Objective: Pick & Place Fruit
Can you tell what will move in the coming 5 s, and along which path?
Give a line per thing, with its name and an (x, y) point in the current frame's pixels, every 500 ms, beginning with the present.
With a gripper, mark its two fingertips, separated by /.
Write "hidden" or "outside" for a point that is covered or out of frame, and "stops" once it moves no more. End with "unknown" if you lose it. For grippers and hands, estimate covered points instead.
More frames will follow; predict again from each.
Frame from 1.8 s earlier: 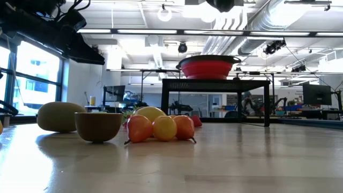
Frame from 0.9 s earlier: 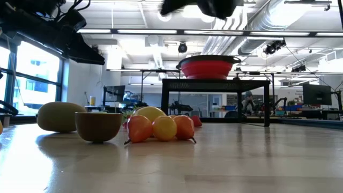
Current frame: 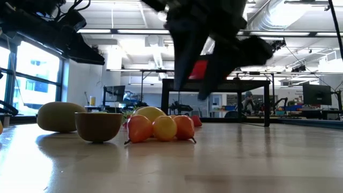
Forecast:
small red pear: (183, 128) (183, 128) (181, 128) (180, 128) (179, 127) (178, 127) (178, 127) (177, 128) (176, 128) (176, 107) (170, 41)
yellow-orange pear: (165, 129) (165, 129) (161, 128) (161, 128) (159, 128) (151, 128) (143, 128) stops
red-orange pear: (139, 129) (139, 129) (135, 129) (134, 129) (132, 129) (126, 129) (118, 129) stops
brown kiwi half: (98, 127) (98, 127) (98, 127) (98, 127) (96, 126) (89, 126) (79, 126) stops
robot's right gripper: (179, 91)/(199, 100) (182, 123)/(198, 126) (177, 131)/(192, 134) (175, 128)/(189, 130) (173, 126)/(193, 129) (167, 121)/(192, 124) (160, 130)/(185, 132) (164, 131)/(182, 132) (166, 132)/(181, 133) (165, 108)/(179, 112) (161, 42)/(173, 50)

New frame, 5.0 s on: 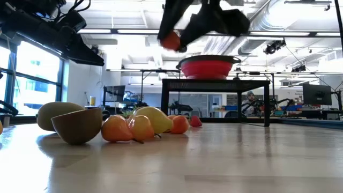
small red pear: (170, 41) (181, 16) (188, 8) (199, 33) (207, 42) hidden hidden hidden hidden hidden hidden
robot's right gripper: (161, 42)/(173, 50) outside/(180, 7) (184, 6)/(191, 11) (198, 35)/(203, 37) (205, 45)/(211, 46) (204, 60)/(210, 60) (204, 63)/(209, 63) (203, 63)/(209, 63) (201, 63)/(211, 63) (200, 53)/(209, 54) (202, 24)/(212, 28)

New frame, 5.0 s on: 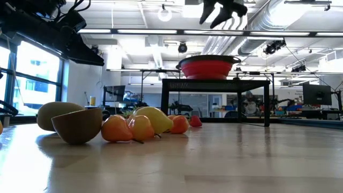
robot's right gripper: (202, 24)/(212, 28) (205, 1)/(213, 8) outside outside outside (192, 7)/(192, 7) (186, 12)/(186, 12) (179, 6)/(179, 6) (152, 17)/(152, 17) (157, 50)/(157, 50) (160, 67)/(160, 67)

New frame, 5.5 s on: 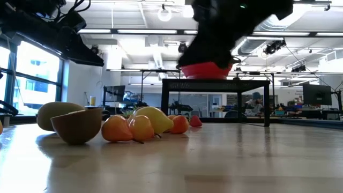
yellow lemon: (150, 121) (150, 121) (151, 121) (151, 121) (151, 121) (151, 121) (151, 121) (152, 121) (157, 122) (167, 123) (170, 123)
yellow-orange pear: (141, 128) (141, 128) (141, 128) (141, 128) (141, 128) (141, 128) (141, 128) (141, 128) (144, 128) (170, 130) (187, 130)
robot's right gripper: (177, 64)/(177, 65) (197, 80)/(197, 80) (195, 79)/(195, 79) (180, 66)/(180, 66) (157, 77)/(157, 77) (136, 65)/(136, 65) (135, 63)/(139, 70) (137, 102)/(141, 103) (141, 111)/(145, 111) (145, 135)/(148, 131) (147, 136)/(150, 132)

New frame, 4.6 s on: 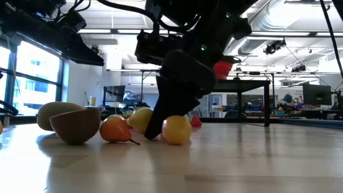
yellow lemon: (169, 123) (170, 123) (170, 123) (171, 123) (172, 123) (173, 123) (174, 123) (174, 123) (174, 123) (175, 123) (173, 102)
yellow-orange pear: (176, 130) (189, 130) (197, 129) stops
robot's right gripper: (146, 135)/(149, 132) (147, 136)/(150, 132) (147, 136)/(151, 133) (148, 137)/(152, 133) (158, 136)/(160, 132) (168, 140)/(168, 135) (168, 140)/(169, 135) (168, 140)/(169, 135) (166, 139)/(170, 135) (166, 140)/(171, 135) (165, 138)/(168, 135)

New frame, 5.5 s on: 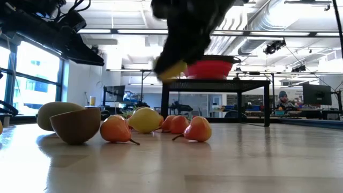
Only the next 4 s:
yellow lemon: (170, 69) (183, 56) (196, 44) (205, 40) (202, 51) hidden hidden hidden hidden
robot's right gripper: (155, 71)/(159, 77) (181, 12)/(186, 18) (192, 28)/(199, 30) (198, 44)/(206, 45) (195, 57)/(203, 59) (195, 63)/(204, 64) (195, 55)/(205, 57) (204, 29)/(210, 33) (216, 29)/(220, 34)

